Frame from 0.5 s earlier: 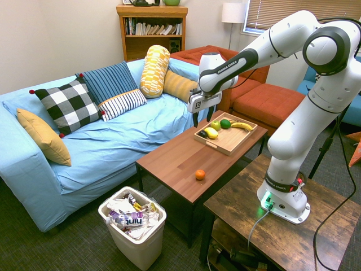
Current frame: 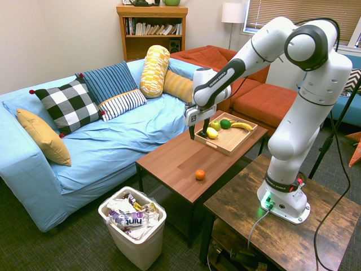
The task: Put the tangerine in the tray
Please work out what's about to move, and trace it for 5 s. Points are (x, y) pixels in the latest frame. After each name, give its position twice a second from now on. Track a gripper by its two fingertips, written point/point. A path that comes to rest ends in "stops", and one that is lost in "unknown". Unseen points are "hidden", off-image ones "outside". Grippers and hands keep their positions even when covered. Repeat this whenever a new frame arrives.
orange tangerine: (200, 174) (200, 174) (200, 174) (200, 174) (199, 173) (199, 172) (207, 151) (217, 128) (233, 128) (232, 135) (230, 137)
robot gripper: (192, 139)/(204, 133) (192, 154)/(204, 147) (192, 168)/(204, 161) (193, 178)/(204, 170) (195, 177)/(203, 171) (196, 176)/(203, 171) (205, 154)/(212, 151) (214, 131)/(221, 129) (230, 131)/(237, 129) (229, 138)/(236, 136) (227, 139)/(235, 137)

